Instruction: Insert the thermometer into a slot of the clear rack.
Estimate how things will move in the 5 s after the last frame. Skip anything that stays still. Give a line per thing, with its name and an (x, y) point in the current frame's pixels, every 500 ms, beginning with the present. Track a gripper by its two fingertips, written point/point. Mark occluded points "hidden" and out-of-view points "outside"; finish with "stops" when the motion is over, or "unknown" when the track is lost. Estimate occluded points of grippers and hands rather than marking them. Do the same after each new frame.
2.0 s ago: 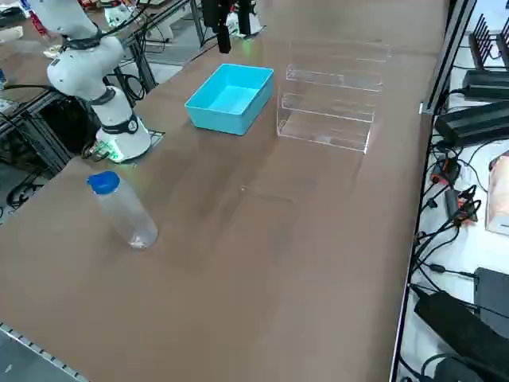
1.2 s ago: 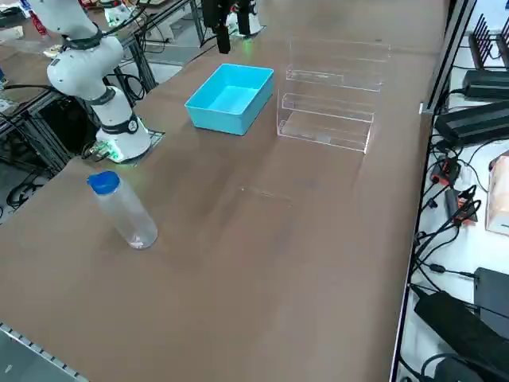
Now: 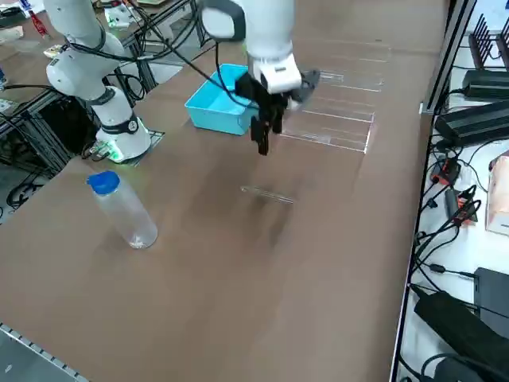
black robot gripper: (263, 154)/(277, 133) (266, 169)/(278, 148) (268, 183)/(278, 164) (270, 197)/(279, 179) (270, 204)/(277, 190) (270, 206)/(276, 193) (271, 206)/(276, 193) (271, 206)/(277, 193) (272, 205)/(277, 194) (273, 203)/(277, 196) (277, 198)/(279, 192)

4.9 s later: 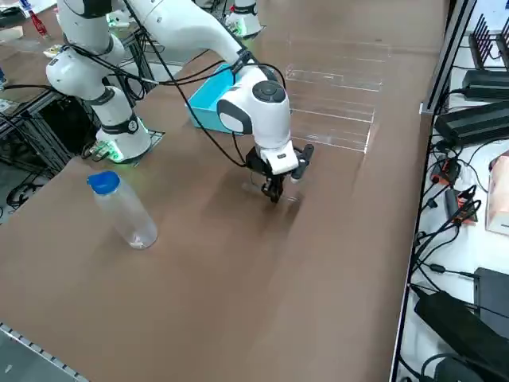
clear glass thermometer: (272, 193) (281, 175) (290, 157) (305, 133) (322, 108) (328, 104) (333, 100) (333, 100) (332, 100) (331, 102) (330, 107)
black robot gripper: (274, 202)/(277, 197) (284, 184)/(287, 178) (294, 165)/(297, 159) (309, 142)/(311, 135) (324, 116)/(328, 110) (330, 112)/(333, 106) (335, 108)/(338, 102) (334, 108)/(337, 102) (334, 108)/(337, 102) (332, 110)/(337, 102) (330, 113)/(338, 101)

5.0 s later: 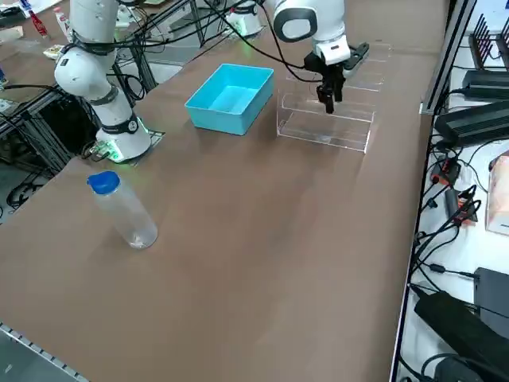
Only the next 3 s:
black robot gripper: (330, 113)/(338, 101) (330, 111)/(341, 96) (326, 109)/(338, 91) (311, 107)/(321, 88) (295, 100)/(304, 80) (274, 78)/(287, 57) (254, 56)/(270, 35)

